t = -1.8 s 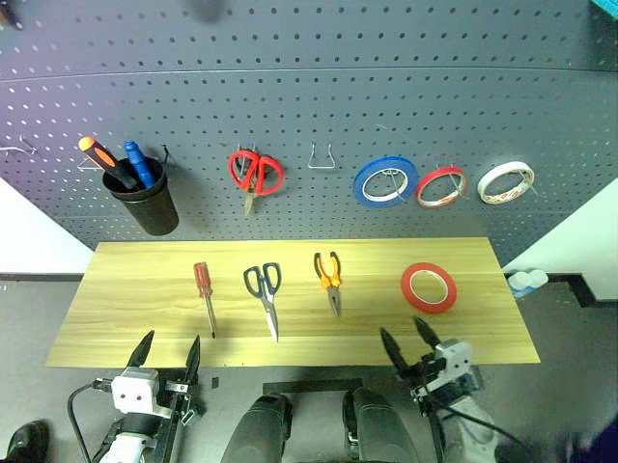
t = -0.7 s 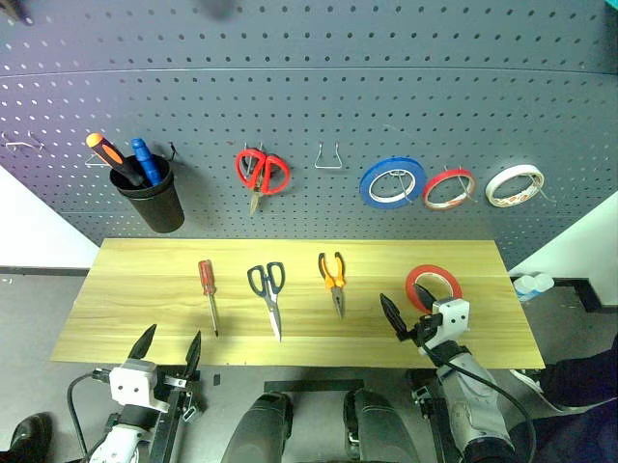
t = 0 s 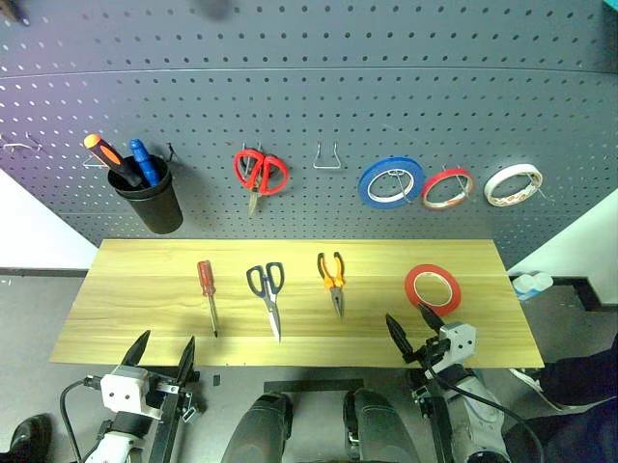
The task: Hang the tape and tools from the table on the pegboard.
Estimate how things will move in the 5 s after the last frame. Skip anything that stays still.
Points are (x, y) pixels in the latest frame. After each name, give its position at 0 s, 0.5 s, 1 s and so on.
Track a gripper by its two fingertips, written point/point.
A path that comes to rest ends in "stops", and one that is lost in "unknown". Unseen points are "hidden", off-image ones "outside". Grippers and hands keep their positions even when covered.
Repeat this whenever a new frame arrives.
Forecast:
left gripper: (150, 330)/(194, 336) (150, 328)/(194, 334) (151, 325)/(195, 331) (152, 320)/(196, 327) (158, 315)/(200, 324) (188, 305)/(223, 322) (218, 295)/(246, 321) (237, 276)/(262, 305) (239, 263)/(267, 289) (240, 259)/(269, 286) (239, 271)/(265, 301)
right gripper: (386, 313)/(419, 303) (380, 312)/(412, 302) (379, 303)/(412, 292) (384, 292)/(417, 281) (382, 296)/(415, 285) (381, 289)/(415, 278) (380, 282)/(414, 271) (387, 290)/(420, 277) (396, 288)/(426, 277) (401, 297)/(424, 283) (400, 303)/(422, 287)

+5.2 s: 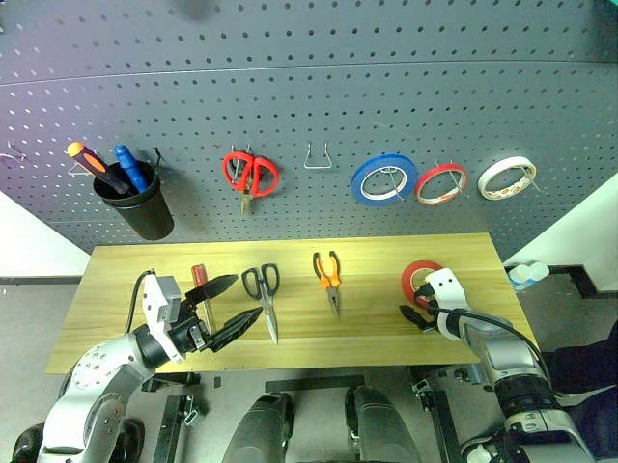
wide red tape roll: (428, 285) (428, 285) (431, 291) (455, 281) (467, 257) (493, 218) (481, 208) (459, 200) (455, 196) (440, 187) (437, 188)
left gripper: (238, 276)/(264, 308) (236, 295)/(253, 334) (237, 294)/(254, 334) (240, 286)/(258, 325) (242, 276)/(261, 315) (243, 269)/(263, 308) (247, 264)/(267, 303) (248, 263)/(268, 301) (244, 258)/(265, 296) (239, 257)/(260, 295) (211, 266)/(235, 300)
right gripper: (400, 306)/(421, 289) (401, 304)/(419, 290) (408, 302)/(416, 294) (430, 282)/(441, 283) (440, 250)/(454, 254) (461, 212)/(475, 218) (450, 201)/(465, 206) (426, 199)/(442, 200) (422, 198)/(438, 198) (413, 204)/(445, 202) (368, 256)/(402, 250)

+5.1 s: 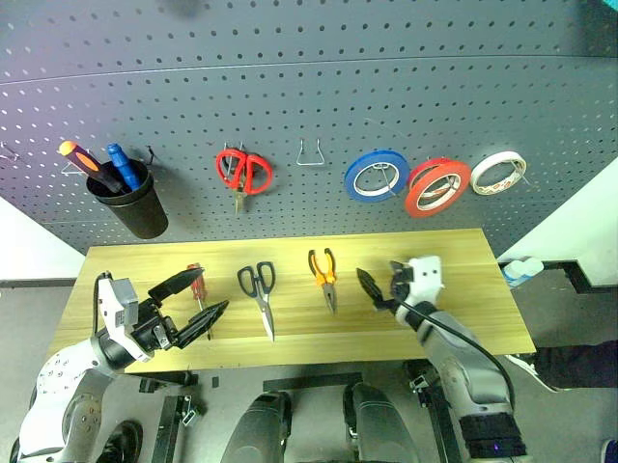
wide red tape roll: (437, 189) (446, 187) (445, 186) (448, 183) (448, 182) (450, 182) (449, 182) (446, 182) (446, 182) (448, 182) (451, 182)
orange-handled pliers: (325, 278) (325, 277) (324, 275) (321, 274) (319, 273) (317, 271) (315, 272) (314, 272) (313, 273) (312, 272) (317, 268)
left gripper: (205, 268)/(229, 301) (190, 274)/(218, 305) (189, 275)/(218, 306) (190, 274)/(219, 306) (192, 273)/(221, 304) (196, 267)/(226, 299) stops
right gripper: (357, 268)/(391, 261) (323, 277)/(350, 262) (315, 277)/(340, 261) (308, 274)/(331, 259) (305, 274)/(325, 260) (310, 279)/(324, 265) (312, 278)/(324, 267) (310, 283)/(324, 271) (308, 286)/(323, 274) (307, 284)/(322, 273) (309, 277)/(325, 268)

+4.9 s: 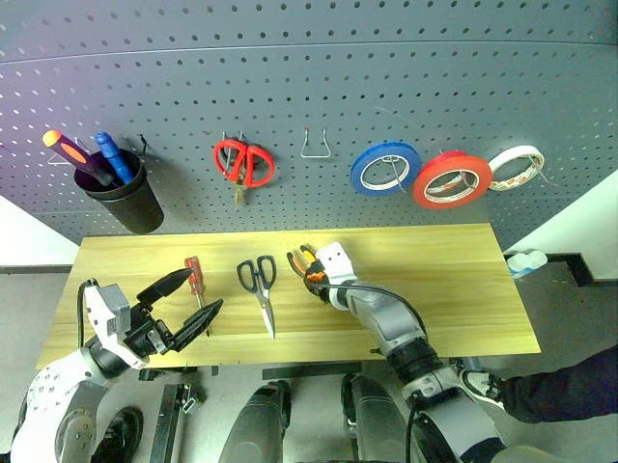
wide red tape roll: (452, 182) (450, 182) (444, 182) (438, 187) (437, 190) (434, 191) stops
orange-handled pliers: (312, 269) (335, 262) (343, 244) (338, 194) (315, 148) (302, 114) (309, 96) (311, 94) (310, 98) (307, 108) (302, 138)
left gripper: (193, 268)/(223, 299) (197, 258)/(225, 288) (199, 251)/(229, 280) (199, 247)/(228, 274) (202, 251)/(231, 278) (204, 254)/(234, 282) (204, 260)/(234, 288) (204, 261)/(235, 289) (204, 266)/(234, 294) (204, 270)/(235, 298) (203, 275)/(234, 302)
right gripper: (305, 280)/(321, 270) (324, 268)/(345, 258) (331, 251)/(352, 243) (324, 204)/(349, 195) (300, 158)/(326, 151) (285, 124)/(313, 118) (291, 104)/(321, 99) (292, 100)/(323, 95) (291, 103)/(322, 98) (289, 111)/(320, 105) (279, 139)/(316, 128)

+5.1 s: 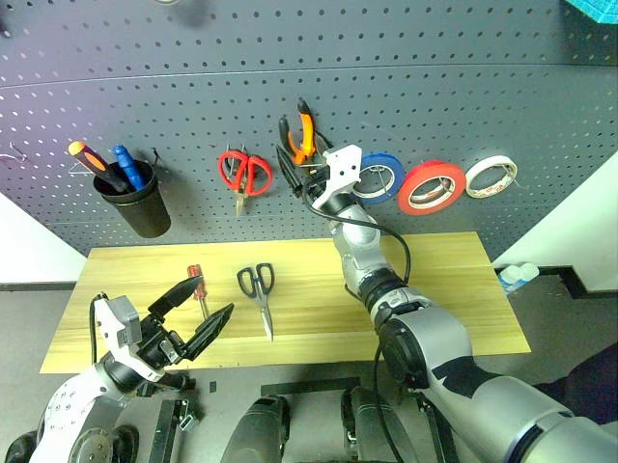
wide red tape roll: (432, 190) (435, 190) (435, 190) (436, 190) (437, 187) (447, 179) (451, 177) stops
orange-handled pliers: (301, 144) (308, 146) (318, 147) (318, 147) (320, 142) (323, 129) (326, 127) stops
dark-handled scissors: (260, 295) (260, 295) (260, 295) (260, 295) (260, 292) (259, 286) (260, 283) (260, 282) (256, 281) (257, 281) (261, 279)
left gripper: (203, 276)/(234, 303) (205, 274)/(236, 302) (208, 269)/(238, 298) (209, 261)/(238, 289) (202, 267)/(238, 270) (210, 287)/(260, 298) (224, 288)/(265, 294) (237, 289)/(267, 291) (248, 289)/(258, 289) stops
right gripper: (277, 145)/(316, 133) (280, 144)/(323, 130) (315, 92)/(367, 80) (333, 165)/(372, 145) (335, 272)/(352, 232) (335, 279)/(354, 239) (334, 273)/(355, 235) (333, 266)/(355, 229) (333, 260)/(356, 224) (342, 275)/(361, 236) (352, 296)/(366, 253)

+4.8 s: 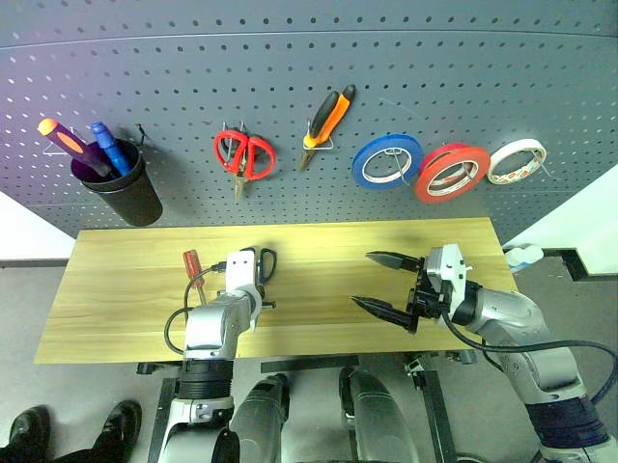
dark-handled scissors: (257, 281) (267, 276) (271, 275) (271, 275) (270, 275) (270, 275) (267, 274) (264, 267) (264, 260) (259, 253) (249, 247)
left gripper: (248, 289)/(259, 289) (244, 281)/(257, 281) (235, 283)/(259, 282) (233, 286)/(269, 287) (240, 289)/(277, 293) (252, 289)/(269, 293) (254, 288)/(265, 291) (251, 283)/(261, 286) (249, 277)/(259, 280) (243, 272)/(253, 275) (233, 265)/(243, 269)
right gripper: (351, 297)/(365, 254) (352, 295)/(367, 251) (356, 292)/(369, 248) (357, 291)/(371, 249) (356, 294)/(370, 253) (355, 297)/(370, 256) (357, 298)/(372, 257) (359, 305)/(374, 263) (357, 305)/(370, 260) (360, 303)/(372, 258) (364, 282)/(379, 242)

